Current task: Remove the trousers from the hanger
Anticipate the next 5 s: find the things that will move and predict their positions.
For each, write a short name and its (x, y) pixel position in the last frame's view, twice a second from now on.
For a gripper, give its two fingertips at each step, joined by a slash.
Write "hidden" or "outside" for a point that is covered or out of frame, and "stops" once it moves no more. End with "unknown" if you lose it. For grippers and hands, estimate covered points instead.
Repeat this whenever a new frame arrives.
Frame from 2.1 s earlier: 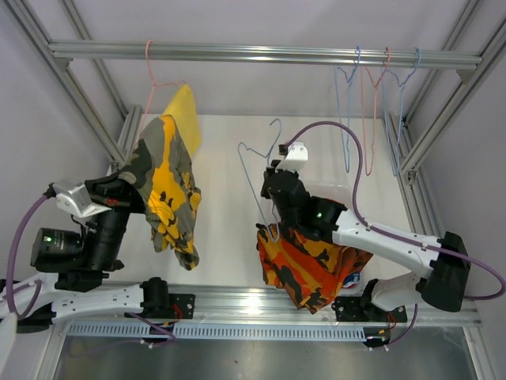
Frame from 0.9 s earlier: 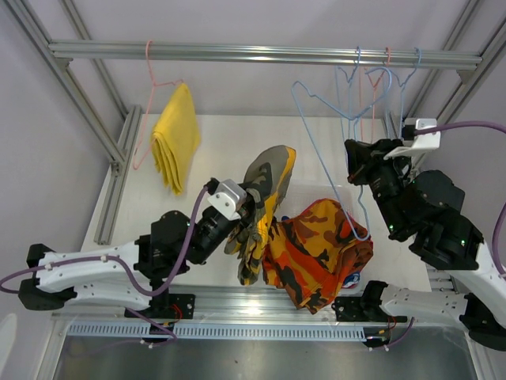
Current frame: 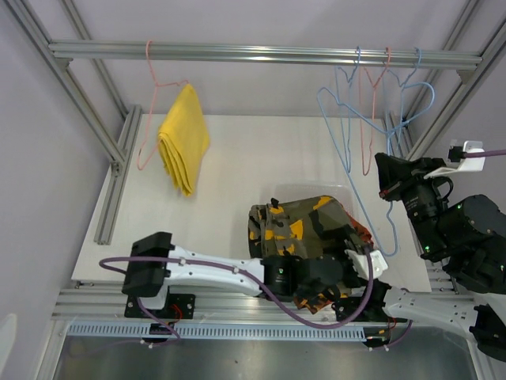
grey and yellow camouflage trousers: (304, 241) (305, 245) (306, 248) (305, 250) stops
blue wire hanger: (372, 160) (371, 162) (368, 165) (373, 168) (356, 164) (328, 152) (305, 119) (307, 100) (313, 105) stops
left gripper: (345, 229)/(351, 233) (319, 224)/(336, 221) (299, 218)/(315, 213) (276, 202)/(301, 209) (252, 189)/(286, 199) (195, 172)/(235, 179) (155, 167)/(194, 170) (161, 173)/(199, 177) (162, 173)/(201, 178) (162, 173)/(201, 179) (145, 174)/(184, 177)
right gripper: (376, 155)/(380, 154) (374, 157)/(379, 156) (372, 160)/(376, 159) (377, 164)/(381, 163) (360, 162)/(365, 161) (328, 147)/(332, 146) (299, 107)/(303, 106) (300, 80)/(307, 79) (304, 92)/(317, 91) (301, 120)/(321, 120) (289, 171)/(315, 170)

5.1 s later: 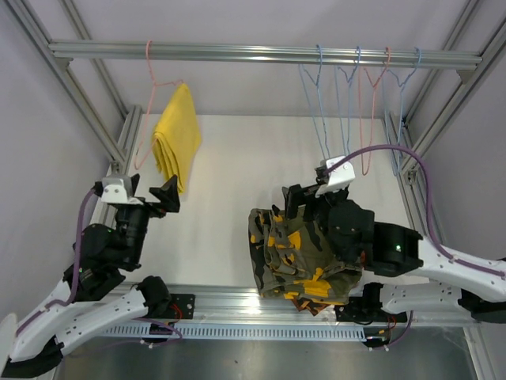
folded yellow trousers: (176, 136) (178, 136) (179, 135) (180, 135) (181, 135) (182, 134) (184, 134) (185, 134) stops
pink wire hanger: (157, 105) (159, 105) (161, 105) (163, 105) (164, 105) (166, 105) (168, 105) (170, 105) (171, 105) stops
left gripper: (138, 175)/(176, 176) (137, 175)/(175, 175) (135, 175)/(173, 175) (133, 175)/(171, 175) (132, 175)/(170, 174) (130, 175)/(168, 174) (128, 175)/(166, 173) (127, 175)/(164, 173) (125, 174)/(163, 172) stops
right gripper: (284, 188)/(311, 187) (277, 183)/(303, 182) (270, 178)/(294, 178) (263, 173)/(286, 173) (257, 168)/(277, 168) (250, 163)/(269, 164) (243, 158)/(260, 159) (236, 153)/(252, 154) (229, 148)/(243, 150) (222, 143)/(234, 145) (216, 138)/(226, 140)

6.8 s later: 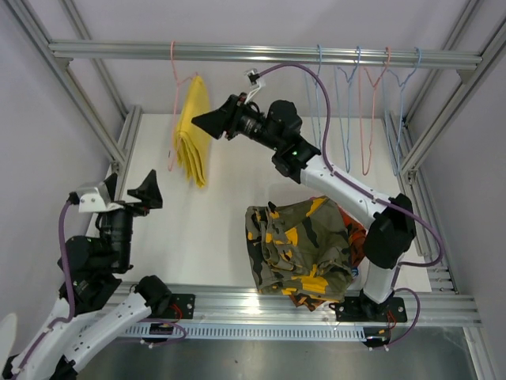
folded yellow trousers: (193, 131) (198, 133) (204, 135) (214, 138) (226, 142) (238, 146) (243, 146) (247, 142) (242, 136) (233, 144) (224, 156)
pink wire hanger: (181, 105) (184, 106) (187, 106) (201, 107) (217, 108) (231, 109) (238, 110) (239, 109) (236, 108) (233, 110) (230, 112)
left gripper: (115, 174)/(153, 170) (143, 162)/(167, 161) (171, 149)/(180, 152) (188, 146)/(194, 150) (202, 144)/(207, 148) (212, 143)/(218, 146) (217, 142)/(222, 145) (199, 143)/(215, 147) (163, 143)/(197, 149) (166, 156)/(203, 162) (178, 171)/(214, 177)
right gripper: (191, 120)/(195, 123) (213, 131)/(220, 128) (235, 141)/(245, 132) (226, 125)/(234, 120) (212, 111)/(217, 111) (205, 113)/(210, 114) (207, 113)/(211, 116) (213, 115)/(216, 119) (216, 118)/(219, 121) (219, 118)/(223, 122) (223, 118)/(226, 121)

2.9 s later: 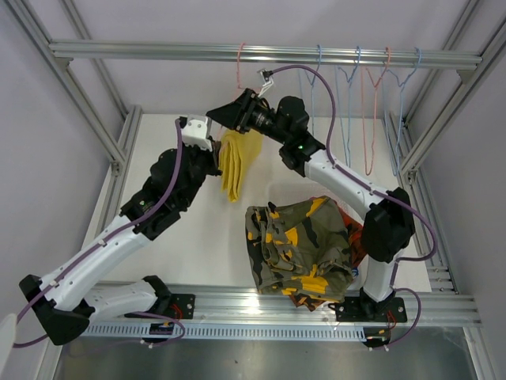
folded yellow trousers: (240, 146) (248, 144) (243, 137) (236, 141) (226, 153) (223, 150) (222, 141) (221, 142) (219, 151) (216, 160) (225, 133)
pink wire hanger: (236, 110) (239, 109) (237, 108) (234, 109) (230, 112) (225, 112) (219, 111) (214, 111) (212, 111) (209, 112) (216, 109)
left gripper: (216, 142)/(221, 145) (207, 143)/(219, 147) (171, 143)/(201, 149) (163, 152)/(200, 158) (175, 168)/(212, 174) (179, 173)/(216, 179) stops
right gripper: (206, 113)/(209, 116) (212, 115)/(215, 118) (215, 118)/(218, 121) (219, 119)/(222, 122) (222, 118)/(225, 121) (223, 106)/(227, 109) (224, 89)/(227, 92) (220, 87)/(223, 90) (212, 97)/(214, 100) (204, 106)/(206, 110) (203, 111)/(206, 114)

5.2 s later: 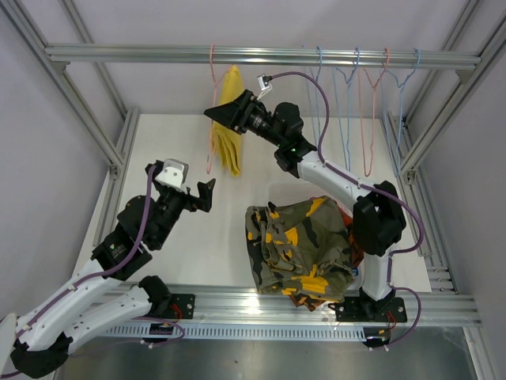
folded yellow trousers: (229, 121) (218, 153) (233, 135) (236, 132) (222, 129) (224, 134) (219, 121) (221, 151) (226, 147) (238, 149) (238, 150)
pink wire hanger: (218, 108) (212, 112) (218, 109) (217, 109) (211, 108) (212, 108) (216, 99) (227, 120) (239, 126) (243, 133) (241, 134)
left gripper: (180, 173)/(215, 179) (180, 173)/(214, 180) (178, 173)/(213, 179) (177, 173)/(213, 179) (175, 173)/(211, 178) (172, 173)/(209, 178) (171, 173)/(208, 177) (165, 167)/(201, 177) (180, 169)/(215, 181) (198, 170)/(230, 187) (204, 173)/(237, 188)
right gripper: (203, 112)/(206, 115) (192, 103)/(195, 106) (198, 104)/(201, 107) (195, 105)/(198, 108) (193, 105)/(195, 108) (194, 105)/(196, 108) (198, 93)/(201, 96) (212, 116)/(214, 119) (229, 119)/(231, 122) stops

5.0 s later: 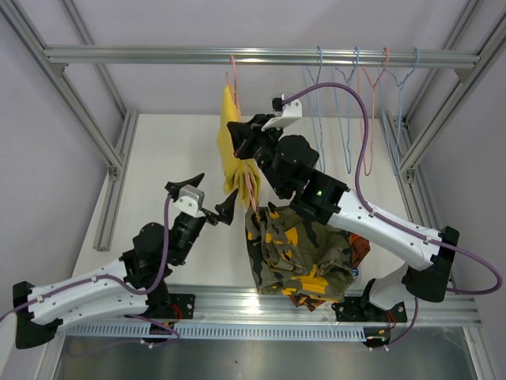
folded yellow trousers: (238, 150) (242, 151) (247, 151) (248, 151) (250, 153) (251, 154) (255, 154) (256, 154) (240, 151) (227, 151) (199, 129)
pink wire hanger: (241, 135) (245, 135) (250, 135) (252, 136) (256, 137) (258, 139) (263, 142) (266, 144) (261, 144) (252, 146) (242, 154)
left gripper: (204, 173)/(238, 188) (209, 173)/(243, 187) (216, 173)/(250, 186) (221, 167)/(255, 182) (221, 165)/(256, 179) (226, 164)/(258, 177) (241, 166)/(259, 174) (249, 166)/(257, 170) (231, 159)/(238, 162) (216, 151)/(223, 155) (178, 128)/(185, 135)
right gripper: (227, 123)/(229, 126) (231, 123)/(233, 126) (236, 123)/(238, 127) (239, 125)/(241, 128) (242, 127)/(245, 130) (245, 129)/(247, 132) (249, 132)/(252, 135) (253, 135)/(256, 138) (254, 138)/(257, 141) (248, 140)/(250, 143) (238, 147)/(240, 150)

